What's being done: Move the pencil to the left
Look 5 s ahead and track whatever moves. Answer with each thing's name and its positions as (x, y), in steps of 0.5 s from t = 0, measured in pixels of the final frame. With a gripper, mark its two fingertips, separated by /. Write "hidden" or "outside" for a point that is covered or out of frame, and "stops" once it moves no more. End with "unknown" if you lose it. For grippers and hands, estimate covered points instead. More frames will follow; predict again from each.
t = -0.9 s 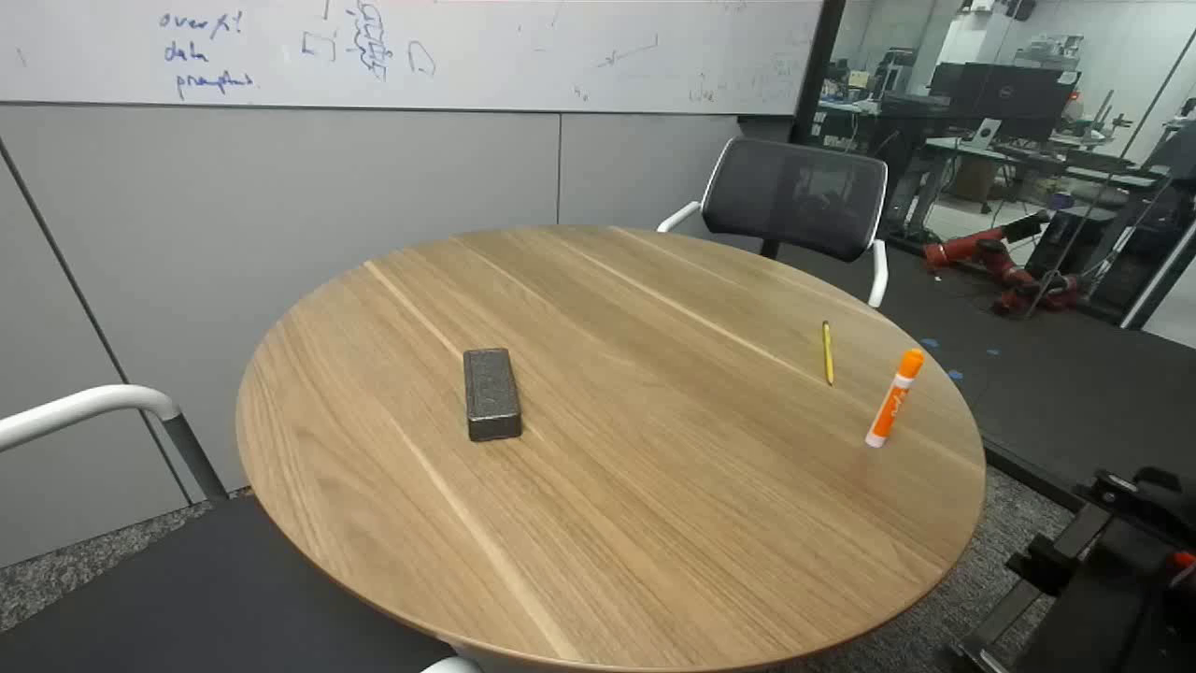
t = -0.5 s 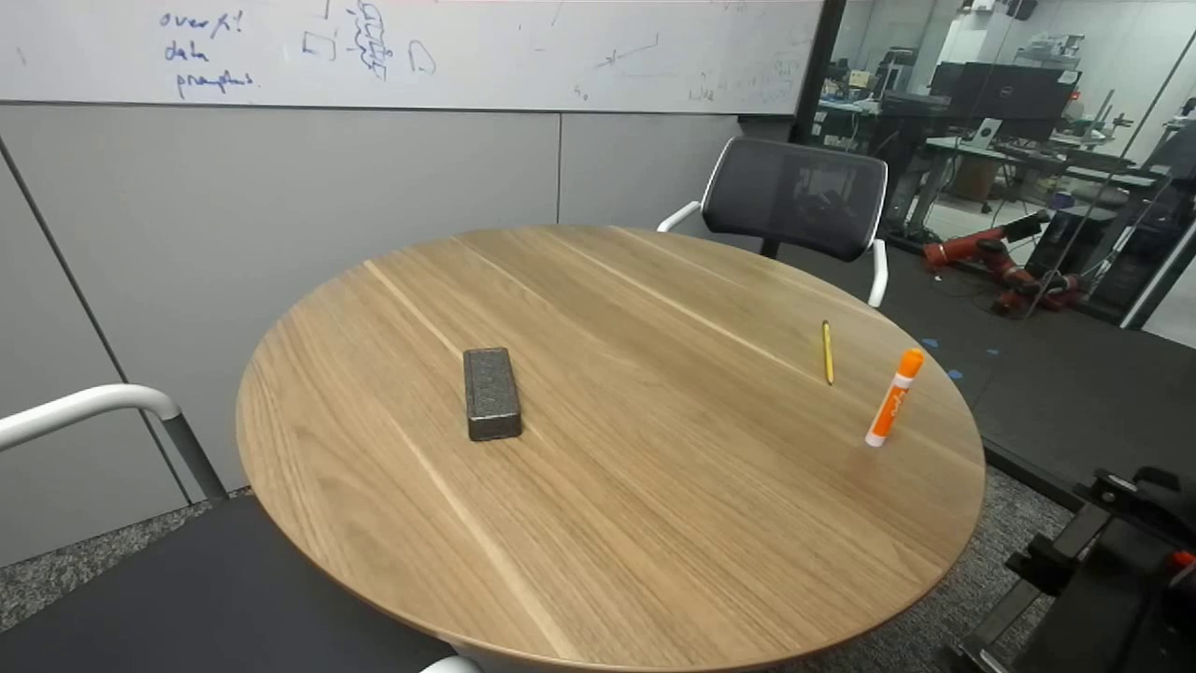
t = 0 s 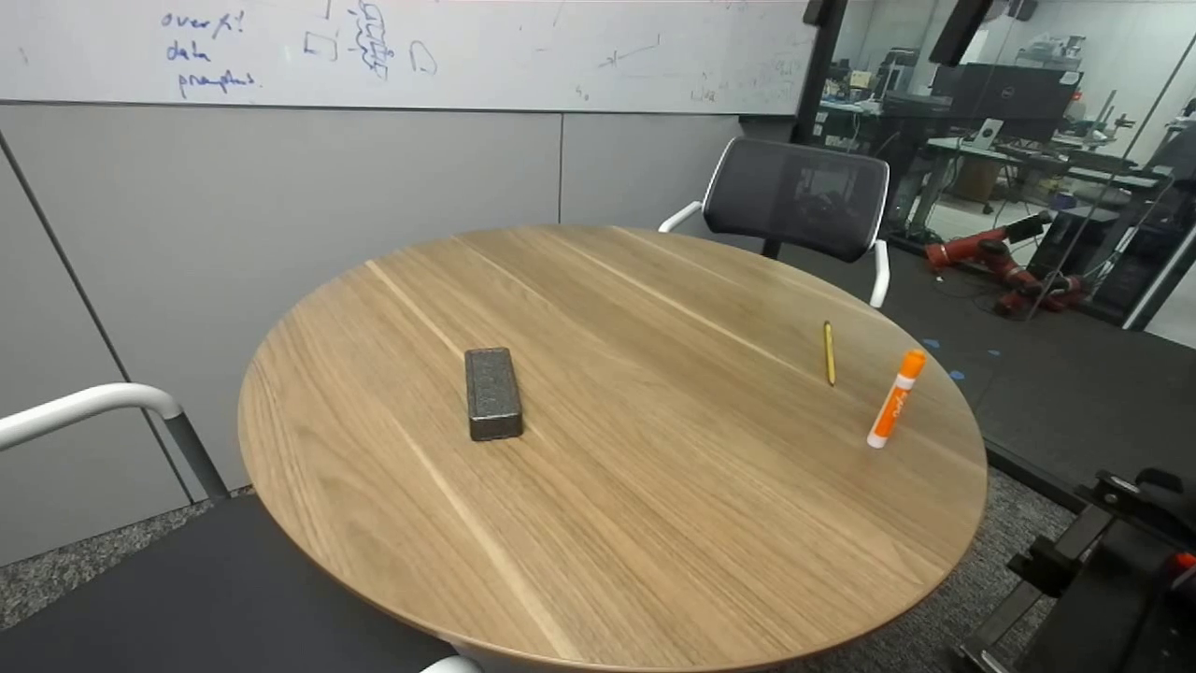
yellow pencil: (828, 353) (828, 353) (828, 353) (828, 353) (828, 353) (828, 353) (828, 353) (805, 307) (783, 260) (743, 313) (714, 556)
gripper: (935, 64)/(818, 31) (873, 184)/(790, 163) (877, 280)/(804, 269) (876, 327)/(808, 320) (875, 348)/(809, 343) (865, 355)/(806, 350) (845, 352)/(822, 350) (827, 338)/(818, 338) (782, 255)/(773, 254) (731, 297)/(721, 299) (690, 495)/(676, 501)

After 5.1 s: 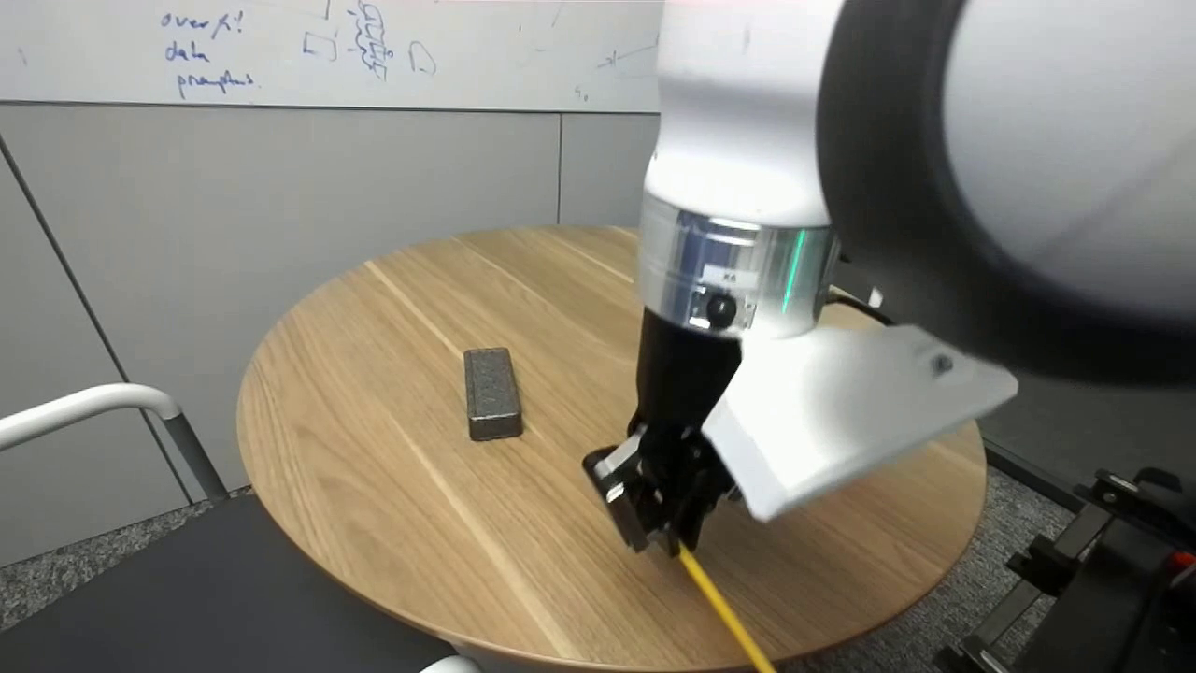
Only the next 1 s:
yellow pencil: (710, 591) (674, 543) (639, 496)
gripper: (681, 527)/(666, 534) (629, 509)/(614, 513) (620, 439)/(607, 441)

